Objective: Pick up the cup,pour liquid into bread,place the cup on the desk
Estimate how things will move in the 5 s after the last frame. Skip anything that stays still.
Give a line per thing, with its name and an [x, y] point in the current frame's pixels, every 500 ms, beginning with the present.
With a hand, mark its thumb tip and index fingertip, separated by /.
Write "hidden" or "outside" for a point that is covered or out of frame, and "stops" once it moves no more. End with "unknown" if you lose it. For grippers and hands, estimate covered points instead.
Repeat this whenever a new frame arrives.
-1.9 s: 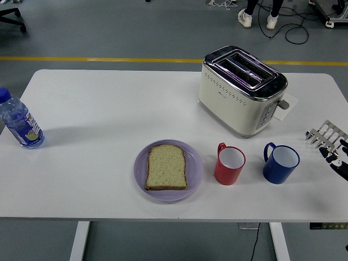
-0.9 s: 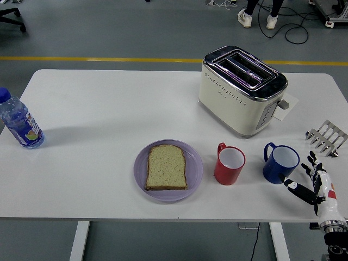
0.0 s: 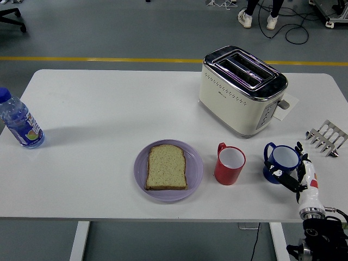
blue mug: [281, 164] [281, 164] [282, 163] [284, 163] [287, 163] [289, 162] [299, 158] [318, 146] [329, 134] [317, 122] [292, 111]
five-fingered robot hand: [266, 162]/[298, 142] [264, 161]/[296, 142] [264, 159]/[297, 142] [268, 159]/[297, 144] [272, 160]/[299, 147] [275, 159]/[301, 149] [284, 154]/[310, 146] [302, 142]/[329, 135] [315, 129]/[341, 123] [298, 120]/[327, 110] [273, 114]/[301, 96]

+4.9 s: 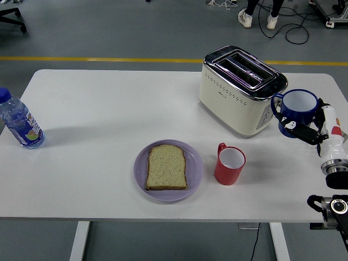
blue mug: [297, 113] [272, 104] [244, 103] [216, 115] [205, 124] [196, 125] [193, 135] [195, 132] [200, 118] [227, 90] [268, 83]
five-fingered robot hand: [277, 114]/[307, 98] [256, 114]/[278, 85] [229, 117]/[246, 83] [207, 133]/[213, 95] [201, 141]/[197, 104] [197, 141]/[185, 105] [196, 148]/[178, 119] [197, 146]/[180, 116] [199, 134]/[189, 101] [216, 106]/[225, 71] [250, 93]/[276, 65]

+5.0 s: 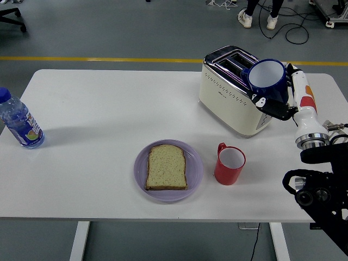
blue mug: [268, 83] [307, 94] [317, 114] [313, 134] [296, 148] [290, 155] [286, 159] [283, 162] [283, 163] stops
five-fingered robot hand: [250, 93]/[276, 65] [287, 94]/[318, 78] [298, 114]/[328, 101] [296, 133]/[323, 123] [280, 148]/[305, 137] [275, 155]/[299, 143] [271, 159]/[295, 147] [269, 162]/[292, 149] [268, 164]/[291, 149] [268, 165]/[293, 149] [268, 165]/[294, 145]

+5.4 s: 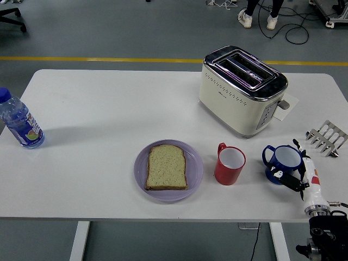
five-fingered robot hand: [268, 164]/[294, 140] [271, 162]/[299, 135] [270, 148]/[300, 116] [300, 114]/[326, 91] [320, 113]/[332, 102] [325, 126]/[331, 120] [325, 132]/[332, 125] [325, 134]/[332, 128] [327, 135]/[335, 130] [328, 136]/[337, 131] [331, 134]/[340, 129]

